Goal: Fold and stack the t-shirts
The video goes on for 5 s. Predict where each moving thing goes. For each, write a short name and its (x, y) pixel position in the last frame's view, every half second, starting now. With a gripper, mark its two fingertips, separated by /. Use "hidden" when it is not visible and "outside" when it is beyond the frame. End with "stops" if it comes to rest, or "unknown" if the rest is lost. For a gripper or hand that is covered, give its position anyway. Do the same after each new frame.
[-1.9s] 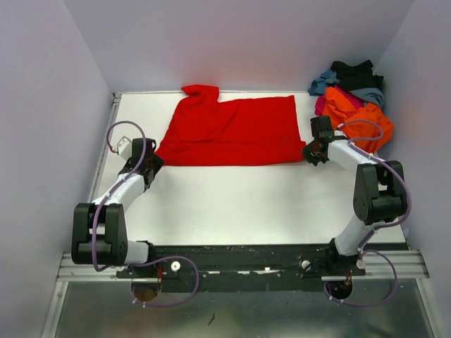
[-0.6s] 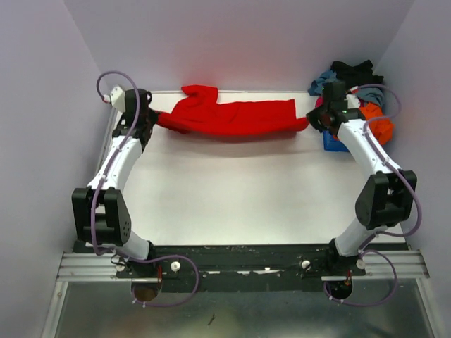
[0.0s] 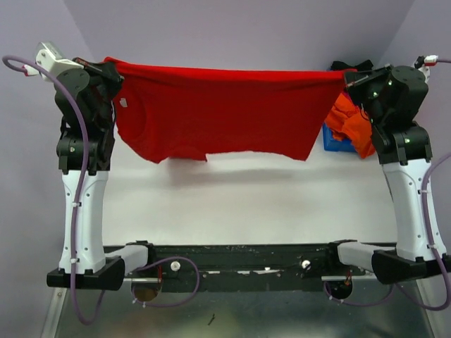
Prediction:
red t-shirt: (221, 109) (220, 94) (220, 66) (223, 104) (225, 140) (225, 153) stops
robot's left gripper: (110, 62)/(110, 62) (128, 29)/(128, 29) (130, 31)/(130, 31) (152, 142)/(152, 142) (145, 163)/(145, 163) (141, 203)/(151, 186) (141, 164)/(157, 150) (161, 118)/(177, 107) (172, 102)/(186, 93) (174, 109)/(186, 100) (176, 108)/(185, 99)
robot's right gripper: (348, 73)/(348, 73) (326, 37)/(326, 37) (333, 38)/(333, 38) (305, 139)/(305, 139) (311, 163)/(311, 163) (313, 175)/(319, 184) (306, 141)/(313, 146) (298, 108)/(304, 112) (293, 98)/(300, 102) (289, 102)/(299, 107) (293, 106)/(302, 112)

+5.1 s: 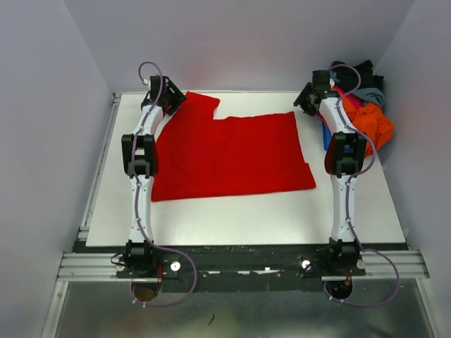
red t-shirt: (225, 154) (225, 154) (225, 154) (225, 154) (225, 154) (225, 154) (227, 156) (228, 158) (229, 161) (229, 166) (228, 168)
robot's left gripper: (176, 108)/(185, 99) (177, 110)/(186, 100) (161, 113)/(176, 103) (146, 170)/(160, 156) (146, 197)/(159, 181) (145, 200)/(157, 184) (146, 205)/(156, 190) (149, 204)/(154, 195) (151, 199)/(151, 199) (148, 206)/(148, 206) (126, 175)/(143, 158)
robot's right gripper: (294, 106)/(302, 112) (288, 114)/(296, 120) (291, 106)/(301, 111) (300, 163)/(308, 169) (302, 182)/(309, 188) (305, 186)/(305, 186) (307, 194)/(307, 194) (308, 198)/(308, 198) (310, 203)/(310, 203) (311, 208)/(312, 209) (311, 166)/(326, 175)

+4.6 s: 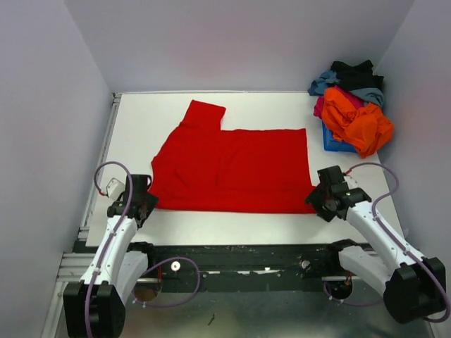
robot's left gripper: (143, 215)/(152, 201) (124, 168)/(142, 151) (156, 137)/(172, 126) (178, 102)/(195, 95) (180, 113)/(192, 107) (186, 113)/(192, 109) (190, 112)/(190, 112) stops
robot's right gripper: (307, 202)/(319, 213) (310, 160)/(325, 168) (298, 142)/(309, 147) (297, 118)/(308, 122) (299, 124)/(310, 127) (300, 126)/(311, 129) (300, 125)/(311, 128) (301, 124)/(309, 126) (300, 131)/(306, 133) (303, 134)/(303, 134) (304, 125)/(309, 126)

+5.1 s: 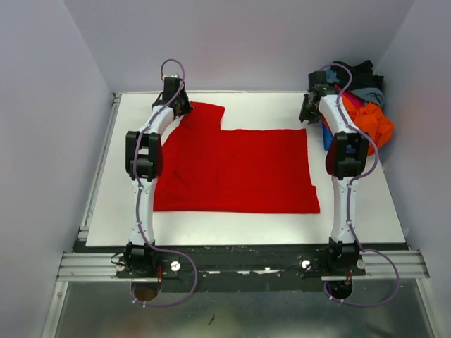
red t-shirt: (228, 168) (228, 168) (228, 168) (228, 168) (229, 169) (230, 170) (229, 171) (232, 180) stops
robot's left gripper: (190, 110)/(190, 110) (190, 111)/(190, 111) (190, 111)/(190, 111) (189, 108)/(189, 108) (186, 103)/(186, 103) (182, 113)/(182, 113) (172, 118)/(172, 118) (164, 137)/(164, 137) (160, 150)/(160, 150) (169, 147)/(169, 147) (166, 149)/(166, 149)
robot's right gripper: (303, 123)/(308, 124) (305, 130)/(310, 131) (302, 133)/(304, 133) (305, 128)/(305, 128) (305, 129)/(305, 129) (307, 130)/(307, 130) (309, 141)/(309, 141) (312, 150)/(312, 150) (314, 158)/(314, 158) (322, 142)/(322, 142) (318, 159)/(318, 159)

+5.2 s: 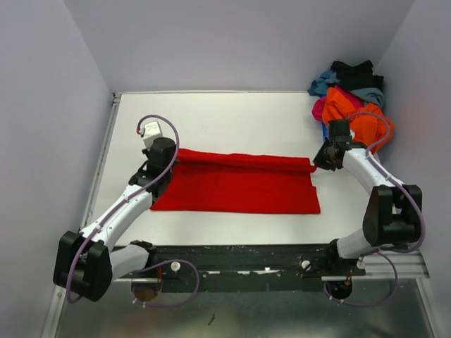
robot's left gripper: (165, 153)/(165, 153) (168, 168)/(168, 168) (162, 175)/(175, 171) (168, 157)/(178, 154) (164, 152)/(168, 150) (164, 152)/(164, 152) (166, 150)/(166, 150) (165, 149)/(165, 149) (160, 143)/(163, 141) (157, 138)/(160, 136) (162, 140)/(165, 138)
robot's right gripper: (318, 165)/(318, 165) (316, 170)/(316, 170) (312, 160)/(322, 165) (265, 154)/(265, 154) (282, 152)/(282, 152) (300, 161)/(300, 161) (302, 156)/(302, 156) (303, 148)/(308, 151) (305, 159)/(309, 161) (308, 151)/(308, 151) (308, 147)/(308, 147)

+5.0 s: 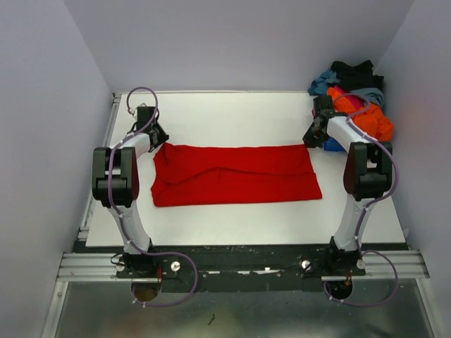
red t-shirt: (233, 175) (234, 174) (236, 172) (237, 170) (236, 168) (234, 160) stops
robot's left gripper: (162, 140)/(165, 138) (164, 140)/(164, 140) (161, 127)/(161, 126) (162, 148)/(166, 144) (163, 137)/(163, 137) (158, 132)/(167, 126) (156, 132)/(162, 128) (163, 135)/(167, 132) (166, 135)/(169, 133) (167, 138)/(167, 138) (167, 139)/(167, 139)
robot's right gripper: (308, 147)/(308, 147) (307, 144)/(307, 144) (305, 135)/(305, 135) (305, 136)/(305, 136) (305, 136)/(305, 136) (301, 133)/(312, 139) (249, 122)/(257, 124) (213, 126)/(219, 127) (194, 136)/(199, 136) (194, 139)/(198, 140) (192, 147)/(197, 147)

